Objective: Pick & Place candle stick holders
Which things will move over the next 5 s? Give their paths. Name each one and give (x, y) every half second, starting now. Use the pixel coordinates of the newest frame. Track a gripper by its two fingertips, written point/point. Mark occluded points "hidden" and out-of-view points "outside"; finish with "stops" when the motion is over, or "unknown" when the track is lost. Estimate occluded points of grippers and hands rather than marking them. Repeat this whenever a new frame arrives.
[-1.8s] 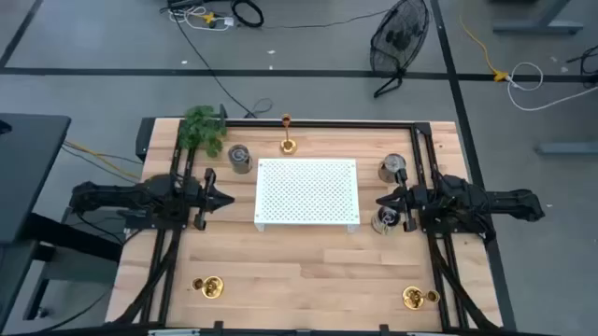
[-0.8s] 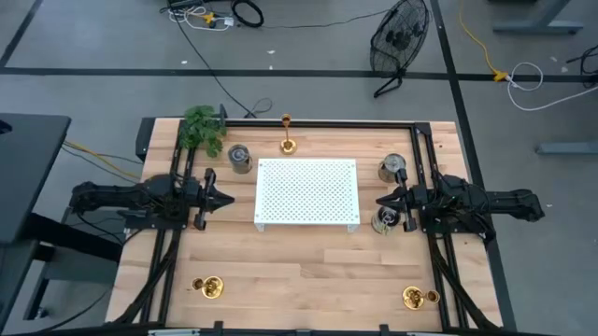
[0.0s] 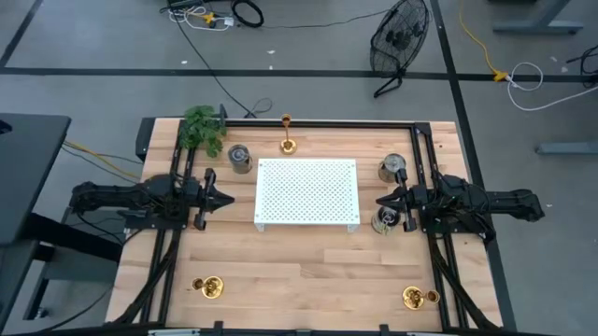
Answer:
robot's left gripper: (234, 199)/(234, 201) (234, 199)/(234, 201) (234, 199)/(234, 201) (234, 199)/(234, 201) (234, 199)/(234, 201) (234, 199)/(234, 201) (234, 199)/(234, 201) (234, 199)/(234, 201) (233, 196)/(233, 198) (231, 192)/(231, 192) (226, 185)/(226, 186)

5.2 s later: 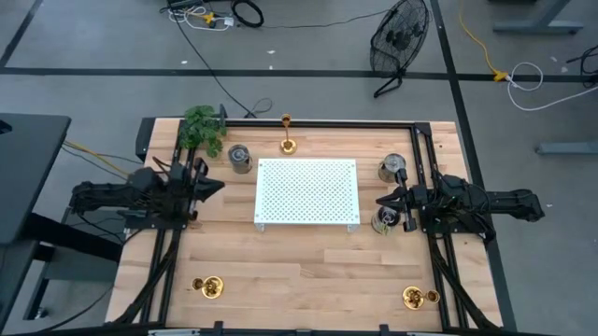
robot's left gripper: (224, 183)/(224, 184) (217, 178)/(217, 178) (221, 173)/(221, 173) (233, 172)/(233, 172) (243, 176)/(243, 176) (243, 177)/(243, 178) (243, 177)/(243, 177) (244, 179)/(244, 179) (243, 180)/(243, 180) (235, 169)/(235, 169) (235, 166)/(235, 166)

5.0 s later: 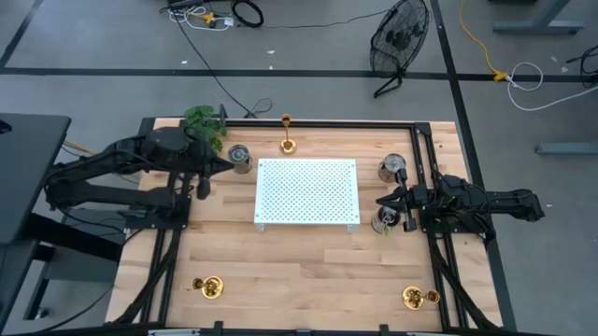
robot's left gripper: (235, 166)/(235, 166) (238, 165)/(238, 165) (236, 159)/(237, 159) (235, 154)/(235, 154) (236, 150)/(237, 152) (233, 145)/(240, 154) (230, 142)/(241, 156) (227, 141)/(240, 157) (226, 143)/(238, 160) (224, 145)/(236, 162) (229, 140)/(239, 158)

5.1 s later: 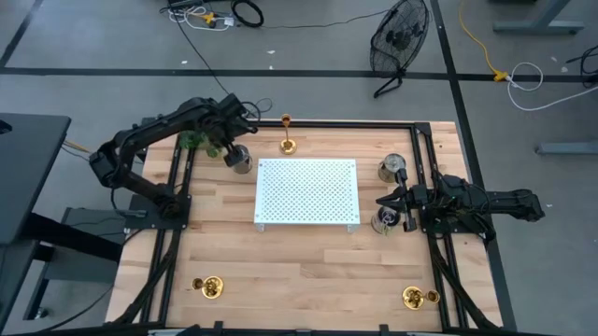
robot's left gripper: (230, 141)/(239, 159) (232, 138)/(234, 159) (236, 140)/(238, 161) (240, 142)/(242, 163) (243, 142)/(245, 163) (243, 140)/(245, 161) (237, 142)/(239, 163) (238, 144)/(239, 164) stops

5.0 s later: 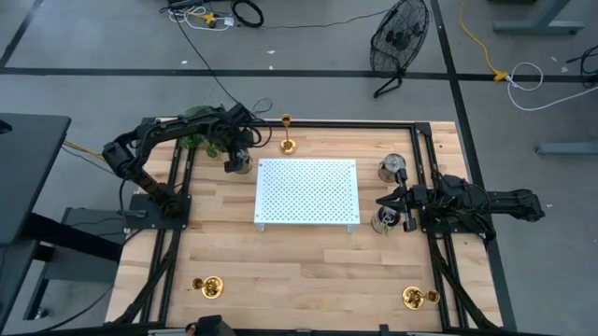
grey glass candle holder: (240, 159) (239, 159) (235, 159) (231, 156) (234, 145) (242, 144) (257, 147) (271, 151) (281, 162) (292, 164) (303, 165)
robot's left gripper: (240, 147)/(241, 166) (239, 148)/(241, 166) (235, 146)/(236, 165) (229, 144)/(232, 163) (229, 131)/(233, 151) (239, 127)/(242, 149) (251, 130)/(253, 153) (270, 133)/(270, 157) (278, 145)/(275, 169) (285, 150)/(281, 174) (298, 145)/(294, 170)

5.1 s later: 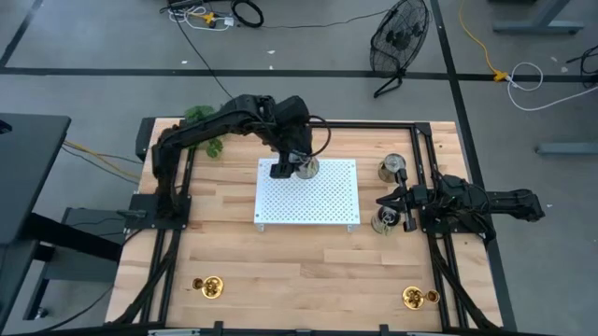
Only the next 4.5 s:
grey glass candle holder: (306, 165) (311, 176) (320, 181) (318, 182) (314, 183) stops
robot's left gripper: (303, 146)/(298, 170) (310, 156)/(304, 180) (318, 161)/(310, 185) (318, 164)/(310, 187) (314, 165)/(306, 188) (313, 165)/(305, 188) (311, 165)/(303, 188) (312, 164)/(304, 188) (311, 161)/(303, 185) (312, 155)/(305, 181)

